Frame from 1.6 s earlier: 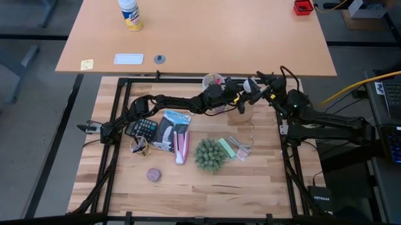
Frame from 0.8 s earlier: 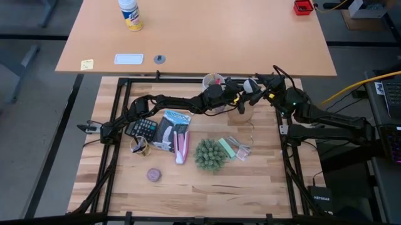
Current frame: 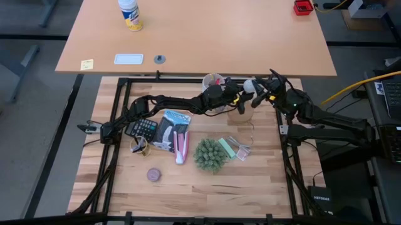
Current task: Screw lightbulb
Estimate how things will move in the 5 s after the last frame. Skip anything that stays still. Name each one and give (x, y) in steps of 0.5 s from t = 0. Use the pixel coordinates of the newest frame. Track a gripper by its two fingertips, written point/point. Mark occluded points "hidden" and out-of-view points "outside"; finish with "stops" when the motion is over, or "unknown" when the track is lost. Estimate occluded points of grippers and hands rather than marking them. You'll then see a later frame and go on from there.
robot's left gripper: (252, 90)/(254, 95) (252, 90)/(254, 95) (252, 90)/(255, 96) (252, 90)/(255, 96) (251, 90)/(254, 97) (251, 90)/(255, 100) (247, 90)/(253, 99) (239, 90)/(247, 97) (243, 106)/(250, 115) (229, 118)/(231, 128) (224, 113)/(227, 123)

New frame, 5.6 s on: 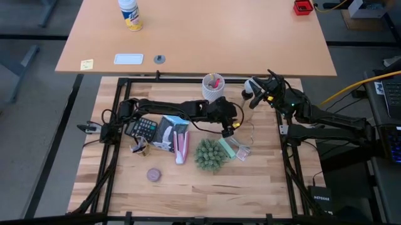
robot's left gripper: (236, 115)/(237, 118) (244, 106)/(244, 106) (248, 95)/(248, 95) (246, 89)/(246, 89) (245, 86)/(245, 86) (243, 80)/(243, 80) (247, 96)/(247, 96) (247, 91)/(247, 91) (246, 87)/(246, 87) (243, 82)/(243, 82) (243, 83)/(243, 83)

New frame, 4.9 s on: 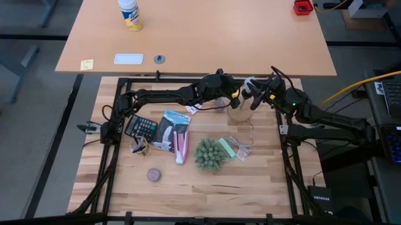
robot's left gripper: (243, 82)/(243, 82) (243, 83)/(243, 83) (240, 88)/(240, 88) (245, 96)/(245, 96) (241, 98)/(241, 98) (233, 93)/(233, 93) (235, 96)/(235, 96) (241, 95)/(241, 95) (241, 92)/(241, 92) stops
robot's right gripper: (248, 83)/(251, 80) (255, 80)/(259, 77) (260, 77)/(264, 75) (263, 80)/(267, 78) (269, 85)/(272, 82) (266, 90)/(269, 88) (264, 83)/(268, 81) (260, 80)/(264, 78) (259, 80)/(262, 77) stops

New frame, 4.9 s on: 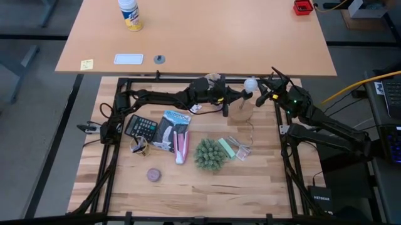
robot's left gripper: (245, 94)/(245, 94) (246, 90)/(246, 90) (246, 93)/(246, 93) (246, 91)/(246, 91) (245, 89)/(245, 89) (246, 93)/(246, 93) (248, 93)/(248, 93) (248, 87)/(248, 87) (239, 75)/(239, 75) (239, 78)/(239, 78) (241, 82)/(241, 82)
robot's right gripper: (257, 81)/(261, 78) (257, 81)/(261, 78) (257, 80)/(261, 78) (256, 81)/(259, 79) (255, 85)/(258, 83) (259, 83)/(263, 81) (259, 84)/(263, 82) (258, 93)/(261, 91) (257, 89)/(260, 86) (259, 78)/(262, 75) (254, 77)/(257, 74)

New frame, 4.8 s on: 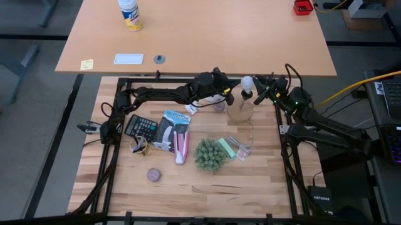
robot's left gripper: (240, 81)/(240, 81) (241, 83)/(241, 83) (242, 84)/(242, 84) (242, 84)/(242, 84) (242, 84)/(242, 84) (242, 84)/(242, 84) (242, 85)/(242, 85) (243, 86)/(243, 86) (243, 95)/(243, 95) (247, 94)/(247, 94) (246, 89)/(246, 89)
robot's right gripper: (254, 77)/(257, 75) (255, 76)/(258, 74) (255, 78)/(257, 75) (252, 81)/(254, 78) (249, 85)/(251, 81) (251, 81)/(254, 78) stops

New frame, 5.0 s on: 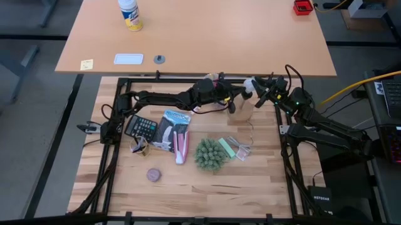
robot's left gripper: (246, 89)/(246, 89) (244, 84)/(244, 84) (243, 80)/(243, 80) (246, 85)/(246, 85) (249, 98)/(249, 98) (247, 91)/(247, 91) (244, 83)/(244, 83) (242, 81)/(242, 81) (242, 86)/(242, 86) (241, 90)/(241, 90) (241, 96)/(241, 96)

